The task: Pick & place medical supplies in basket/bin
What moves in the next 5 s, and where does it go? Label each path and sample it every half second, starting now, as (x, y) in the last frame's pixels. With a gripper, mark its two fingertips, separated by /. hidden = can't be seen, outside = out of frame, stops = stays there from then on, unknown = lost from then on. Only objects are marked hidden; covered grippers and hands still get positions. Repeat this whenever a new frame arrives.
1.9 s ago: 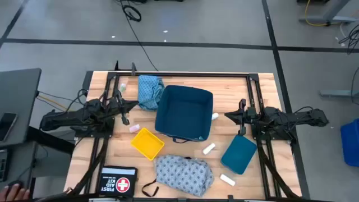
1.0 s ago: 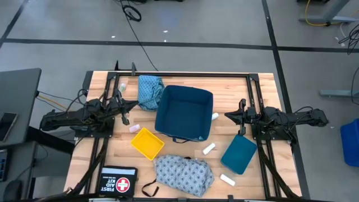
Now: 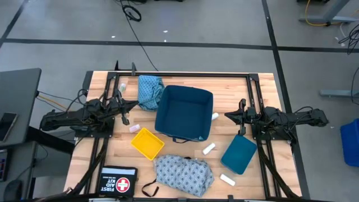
robot's left gripper: (139, 101)/(139, 101) (138, 101)/(138, 101) (139, 101)/(139, 101) (139, 101)/(139, 101) (138, 100)/(138, 100) (140, 107)/(140, 107) (143, 106)/(144, 113) (144, 107)/(145, 115) stops
robot's right gripper: (224, 114)/(224, 114) (224, 114)/(224, 114) (224, 114)/(224, 114) (225, 114)/(225, 114) (224, 114)/(225, 113) (223, 114)/(223, 113) (218, 115)/(221, 105) (220, 119)/(222, 110) (216, 120)/(217, 112) (212, 122)/(212, 113) (214, 121)/(214, 115)

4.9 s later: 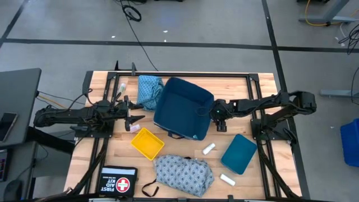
robot's right gripper: (213, 122)/(213, 114) (216, 120)/(216, 119) (217, 125)/(217, 125) (223, 135)/(223, 134) (239, 151)/(239, 150) (238, 158)/(239, 155) (233, 157)/(236, 149) (222, 172)/(224, 165) (223, 188)/(224, 179) (225, 187)/(227, 179) (226, 186)/(228, 178)

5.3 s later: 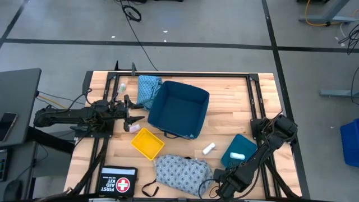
robot's right gripper: (225, 186)/(227, 178) (224, 185)/(224, 185) (218, 183)/(218, 182) (236, 165)/(236, 165) (236, 163)/(236, 162) (235, 164)/(237, 156) (216, 159)/(217, 151) (210, 152)/(209, 144) (210, 151)/(209, 144) (210, 150)/(210, 149) (214, 148)/(213, 147)

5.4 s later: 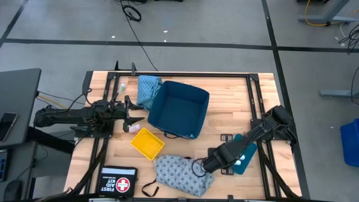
robot's left gripper: (145, 109)/(145, 117) (145, 109)/(145, 117) (145, 108)/(145, 117) (145, 108)/(144, 117) (144, 107)/(144, 116) (144, 107)/(144, 116) (144, 107)/(144, 116) (145, 108)/(144, 117) (145, 108)/(145, 117) (143, 102)/(145, 110) (135, 93)/(140, 98)
robot's right gripper: (228, 155)/(228, 154) (234, 163)/(234, 162) (233, 166)/(235, 156) (212, 162)/(214, 153) (177, 159)/(178, 148) (154, 156)/(151, 144) (153, 128)/(152, 117) (158, 101)/(159, 92) (183, 104)/(185, 96) (200, 106)/(202, 99) (200, 107)/(201, 100)

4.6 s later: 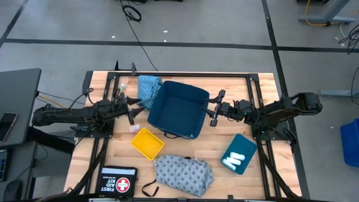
robot's left gripper: (142, 99)/(145, 106) (133, 92)/(139, 97) (124, 90)/(131, 93) (122, 89)/(129, 92) (120, 89)/(127, 93) (124, 88)/(130, 92) (122, 83)/(129, 87) (125, 85)/(131, 87) (124, 80)/(124, 81) (121, 84)/(121, 84) (120, 85)/(120, 85)

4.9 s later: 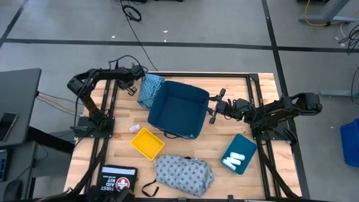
robot's left gripper: (120, 84)/(120, 84) (127, 89)/(127, 89) (129, 84)/(131, 86) (123, 82)/(130, 85) (125, 86)/(132, 89) (124, 84)/(132, 86) (123, 86)/(130, 89) (128, 86)/(133, 90) (125, 80)/(132, 84) stops

